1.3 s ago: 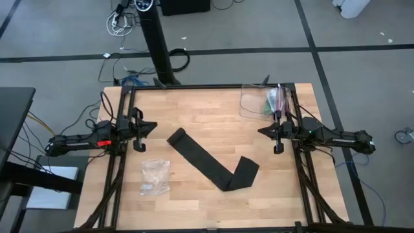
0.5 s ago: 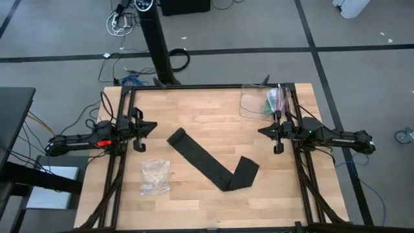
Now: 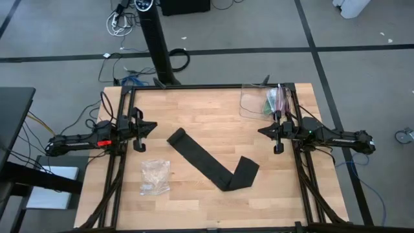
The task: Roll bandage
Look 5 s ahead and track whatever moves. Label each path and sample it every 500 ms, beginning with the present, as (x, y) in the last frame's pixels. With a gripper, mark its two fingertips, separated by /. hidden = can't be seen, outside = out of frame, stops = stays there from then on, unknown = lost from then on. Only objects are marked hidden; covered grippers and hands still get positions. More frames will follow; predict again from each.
robot's left gripper: (157, 124)/(158, 125) (157, 124)/(158, 125) (157, 123)/(157, 125) (153, 117)/(154, 118) (153, 116)/(153, 117) (152, 115)/(152, 116) (151, 114)/(151, 116) stops
robot's right gripper: (257, 130)/(257, 130) (262, 123)/(262, 122) (262, 112)/(262, 112) (250, 112)/(250, 112) (226, 129)/(226, 129) (230, 154)/(230, 153) (240, 161)/(241, 161) (247, 161)/(248, 157) (245, 159)/(247, 155) (247, 159)/(248, 157) (239, 170)/(239, 170)

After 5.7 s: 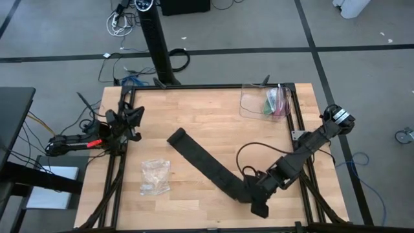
robot's left gripper: (144, 107)/(144, 109) (134, 101)/(134, 102) (141, 103)/(141, 104) (150, 109)/(149, 110) (154, 112)/(154, 113) stops
robot's right gripper: (252, 203)/(252, 203) (256, 213)/(257, 208) (242, 203)/(244, 197) (254, 200)/(254, 198) (250, 199)/(250, 193) (250, 200)/(249, 196) (249, 198)/(249, 198) (250, 196)/(250, 192) stops

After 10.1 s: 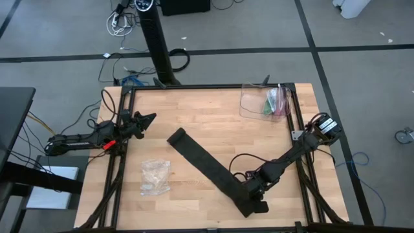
robot's left gripper: (156, 115)/(156, 115) (156, 115)/(156, 115) (156, 115)/(156, 115) (156, 115)/(156, 115) (156, 115)/(156, 115) (156, 115)/(156, 115) (157, 115)/(157, 116) (158, 123)/(158, 124) (161, 134)/(162, 134) (170, 142)/(170, 142) (175, 146)/(177, 144)
robot's right gripper: (252, 200)/(252, 199) (254, 206)/(254, 206) (264, 217)/(264, 217) (270, 218)/(268, 214) (261, 213)/(261, 211) (265, 211)/(265, 211) (270, 219)/(270, 217) (272, 226)/(272, 222) (247, 186)/(247, 186) (228, 134)/(228, 134) (229, 134)/(229, 134)

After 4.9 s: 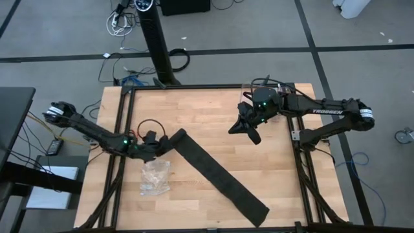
clear plastic wrapper: (155, 177) (157, 177) (158, 176) (158, 176) (158, 176) (158, 175) (158, 172) (158, 170) (158, 166) (161, 164) (162, 162)
robot's left gripper: (174, 147)/(176, 146) (181, 146)/(183, 144) (181, 148)/(181, 148) (164, 152)/(165, 152) (170, 147)/(173, 146) (170, 146)/(173, 144) (170, 145)/(173, 143) (170, 140)/(173, 138) (172, 137)/(175, 135) (177, 137)/(180, 135) (182, 132)/(183, 131)

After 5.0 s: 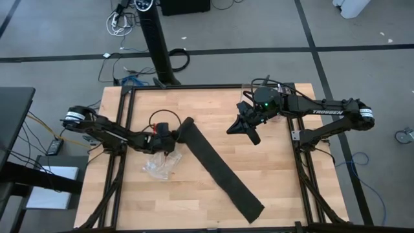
black bandage: (220, 170) (222, 157) (203, 107) (175, 61) (158, 44) (153, 40) (167, 64) (174, 69) (181, 73) (188, 79) (186, 77)
robot's left gripper: (183, 131)/(183, 131) (191, 117)/(191, 117) (181, 81)/(182, 82) (148, 47)/(149, 48) (136, 34)/(136, 34) (130, 32)/(130, 33) (139, 45)/(139, 45) (151, 56)/(151, 57) (158, 62)/(158, 63) (161, 60)/(161, 60) (160, 58)/(160, 59)
robot's right gripper: (227, 133)/(227, 133) (231, 132)/(230, 130) (239, 138)/(237, 135) (233, 130)/(232, 126) (216, 127)/(214, 120) (208, 106)/(208, 100) (204, 106)/(203, 101) (213, 115)/(210, 108) (221, 110)/(218, 101) (219, 121)/(216, 114) (213, 132)/(211, 126)

